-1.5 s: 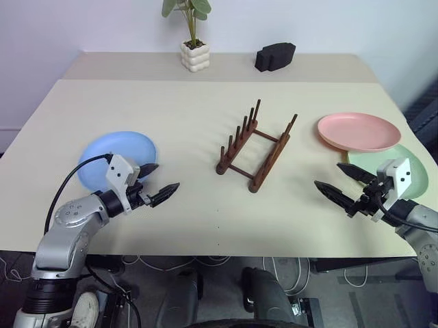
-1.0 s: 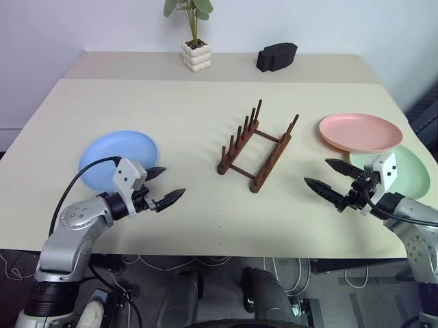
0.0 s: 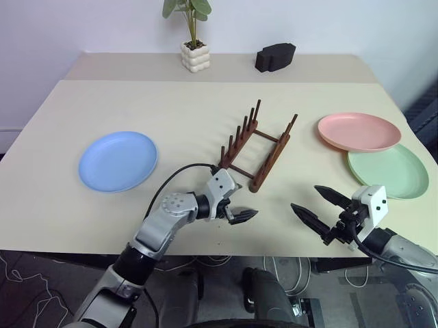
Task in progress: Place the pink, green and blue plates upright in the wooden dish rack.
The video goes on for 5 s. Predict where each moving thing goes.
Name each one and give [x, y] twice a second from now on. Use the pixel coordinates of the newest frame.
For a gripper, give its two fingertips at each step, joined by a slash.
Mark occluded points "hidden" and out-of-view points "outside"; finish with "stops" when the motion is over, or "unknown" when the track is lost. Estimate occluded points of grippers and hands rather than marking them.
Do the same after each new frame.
wooden dish rack: [256, 148] [257, 145] [258, 143] [242, 148] [274, 168] [274, 165] [274, 165] [274, 163] [273, 160] [273, 155] [273, 154]
left gripper: [242, 187]/[259, 211] [242, 182]/[253, 198] [241, 178]/[248, 184] [218, 180]/[222, 187] [235, 186]/[238, 198] [235, 184]/[237, 195] [224, 179]/[227, 190] [227, 189]/[227, 191] [238, 188]/[239, 191] [233, 181]/[234, 183] [233, 181]/[234, 183]
right gripper: [314, 186]/[291, 204] [313, 183]/[289, 200] [312, 180]/[287, 196] [312, 188]/[289, 204] [315, 202]/[292, 219] [315, 196]/[290, 213] [309, 203]/[298, 212] [305, 200]/[303, 202] [303, 188]/[302, 190] [302, 182]/[301, 184] [303, 184]/[301, 187]

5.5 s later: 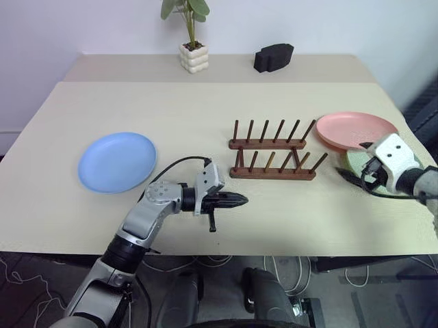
pink plate: [359, 132] [359, 132] [365, 119] [375, 104] [386, 89] [355, 69] [346, 79] [341, 96] [336, 112] [327, 131] [324, 131]
green plate: [388, 169] [388, 169] [388, 165] [388, 163] [388, 161] [392, 163] stops
left gripper: [248, 199]/[248, 201] [248, 197]/[248, 200] [249, 197]/[249, 199] [251, 198]/[251, 200] [252, 199]/[252, 201] [252, 185]/[253, 187] [254, 179]/[254, 181] [253, 177]/[254, 179] [253, 177]/[254, 179] [254, 177]/[254, 179] [255, 180]/[255, 182]
right gripper: [359, 144]/[335, 167] [350, 141]/[332, 159] [354, 132]/[341, 145] [361, 119]/[352, 127] [368, 107]/[363, 110] [362, 69]/[357, 70] [360, 70]/[355, 70] [355, 84]/[350, 85] [349, 98]/[344, 98] [363, 111]/[354, 110] [396, 129]/[387, 128]

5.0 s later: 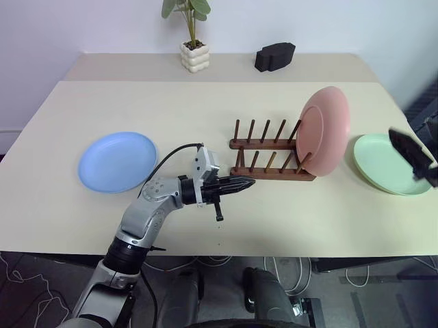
green plate: [393, 164] [393, 164] [398, 162] [422, 123] [373, 24] [335, 44] [308, 84] [298, 100] [293, 115] [288, 130] [288, 130]
left gripper: [255, 180]/[255, 182] [259, 182]/[260, 185] [256, 182]/[256, 184] [257, 182]/[257, 184] [258, 181]/[258, 184] [257, 181]/[257, 184] [256, 181]/[257, 183] [251, 176]/[251, 178] [242, 170]/[242, 172] stops
right gripper: [398, 130]/[389, 129] [388, 173]/[358, 187] [373, 171]/[368, 176] [394, 138]/[391, 142] [367, 16]/[361, 17] [341, 31]/[336, 32] [316, 74]/[311, 74] [306, 88]/[301, 89] [304, 98]/[297, 97] [307, 98]/[294, 95] [317, 94]/[296, 92]

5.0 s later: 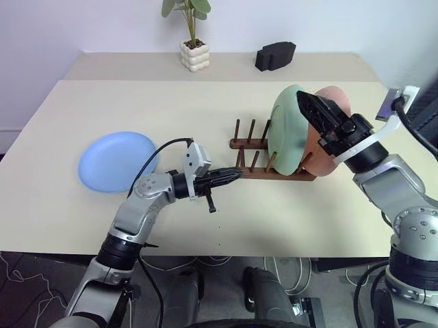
blue plate: [117, 161] [112, 163] [112, 163] [112, 163] [123, 157] [183, 75] [196, 72] [204, 74] [207, 80] [212, 65] [228, 53]
left gripper: [243, 171]/[244, 173] [214, 143]/[224, 159] [146, 145]/[155, 159] [91, 167]/[90, 172] [91, 157]/[90, 161] [144, 53]/[144, 58] [157, 45]/[157, 50] [168, 43]/[166, 49] [119, 7]/[158, 11] [83, 40]/[122, 46] [157, 130]/[179, 152]
right gripper: [318, 96]/[298, 91] [302, 66]/[271, 106] [251, 106]/[235, 148] [224, 132]/[214, 171] [229, 131]/[218, 169] [223, 105]/[211, 145] [214, 102]/[206, 140] [205, 125]/[207, 131] [206, 126]/[208, 132] [210, 103]/[209, 108] [225, 73]/[220, 74]

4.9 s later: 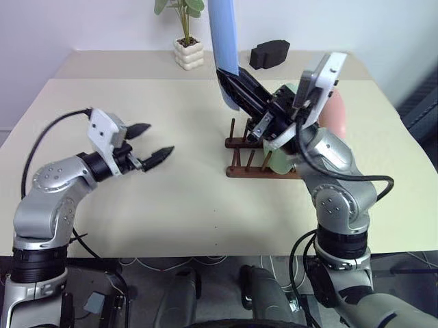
green plate: [283, 128] [283, 128] [283, 128] [284, 128] [295, 130] [301, 132] [302, 132] [303, 132] [301, 133] [290, 131] [289, 131]
blue plate: [224, 48] [243, 80] [244, 100] [246, 120] [246, 127] [248, 128] [251, 128] stops
left gripper: [151, 125]/[174, 146] [184, 152]/[201, 176] [189, 154]/[206, 179] [195, 156]/[211, 182] [197, 156]/[213, 183] [199, 156]/[215, 183] [210, 160]/[225, 188] [219, 162]/[232, 191] [219, 163]/[233, 191] [218, 163]/[232, 191] [215, 160]/[231, 187]
right gripper: [222, 68]/[216, 70] [241, 94]/[235, 94] [243, 103]/[237, 103] [245, 112]/[239, 112] [255, 108]/[237, 108] [274, 83]/[253, 91] [304, 137]/[296, 142] [314, 171]/[313, 174] [311, 159]/[310, 162] [304, 158]/[302, 161] [384, 99]/[381, 104]

